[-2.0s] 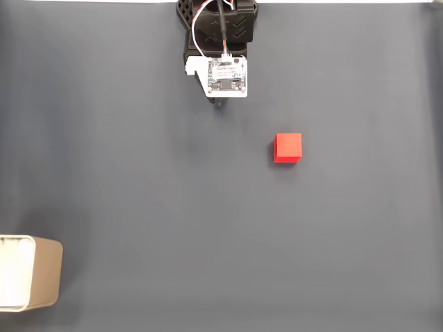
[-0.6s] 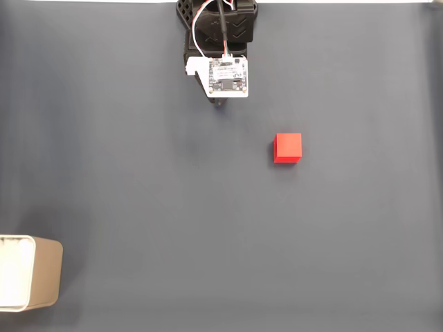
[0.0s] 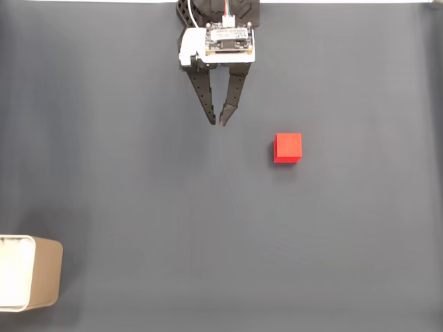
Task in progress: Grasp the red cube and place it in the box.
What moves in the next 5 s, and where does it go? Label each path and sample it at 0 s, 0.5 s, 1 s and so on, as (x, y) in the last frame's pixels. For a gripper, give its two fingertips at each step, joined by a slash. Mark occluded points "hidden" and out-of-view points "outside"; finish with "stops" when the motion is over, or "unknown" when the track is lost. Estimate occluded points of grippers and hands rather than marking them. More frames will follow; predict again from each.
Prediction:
black robot gripper: (213, 124)/(222, 125) (213, 129)/(223, 132) (213, 134)/(223, 137) (228, 142)/(237, 144) (248, 142)/(257, 142) (271, 136)/(279, 134) (279, 134)/(293, 130) (283, 133)/(305, 126) (287, 132)/(317, 122) (286, 132)/(326, 118) (283, 140)/(328, 125)

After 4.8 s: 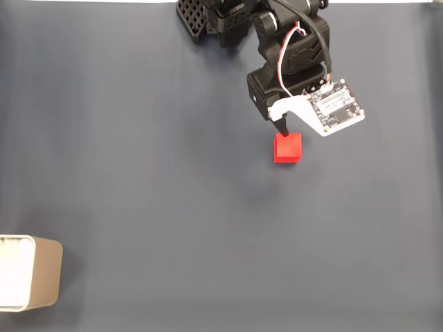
red cube: (287, 147) (287, 147) (287, 147) (287, 147) (287, 147) (287, 147) (289, 147) (292, 146) (296, 146) stops
black robot gripper: (286, 136)/(330, 120) (279, 147)/(325, 133) (275, 149)/(322, 136) (270, 151)/(318, 139) (268, 153)/(317, 141) (269, 154)/(317, 142) (273, 155)/(319, 142) (278, 155)/(319, 142) (283, 155)/(320, 141) (286, 155)/(318, 142) (286, 156)/(315, 144)

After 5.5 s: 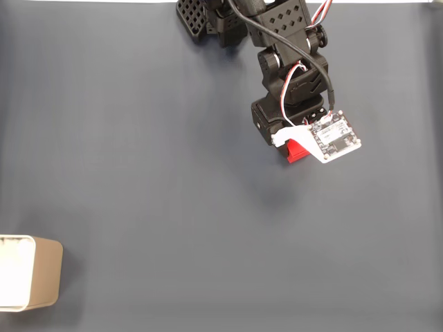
red cube: (298, 146) (292, 148) (277, 169) (239, 197) (179, 224) (120, 242) (72, 252) (42, 259) (19, 268) (6, 267) hidden
black robot gripper: (286, 156)/(311, 146) (279, 158)/(305, 150) (262, 177)/(293, 174) (223, 203)/(259, 207) (162, 228)/(199, 239) (101, 245)/(139, 262) (53, 252)/(88, 275) (23, 259)/(56, 284) (1, 266)/(33, 292) (0, 264)/(12, 292) (0, 262)/(3, 291)

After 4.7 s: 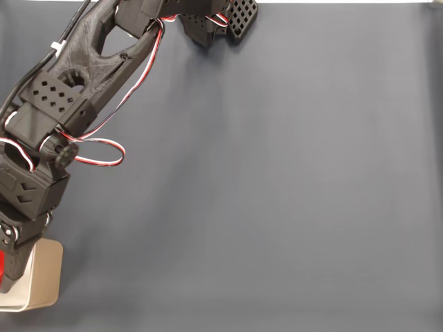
red cube: (1, 267) hidden hidden hidden (16, 281) (17, 276) stops
black robot gripper: (0, 263)/(3, 292) (0, 261)/(2, 290) (0, 259)/(0, 289) (0, 259)/(15, 298) (0, 257)/(36, 311) (0, 255)/(33, 311) (0, 256)/(29, 311) (38, 242)/(51, 281) (135, 207)/(145, 221) (191, 157)/(201, 159) (210, 120)/(218, 122)

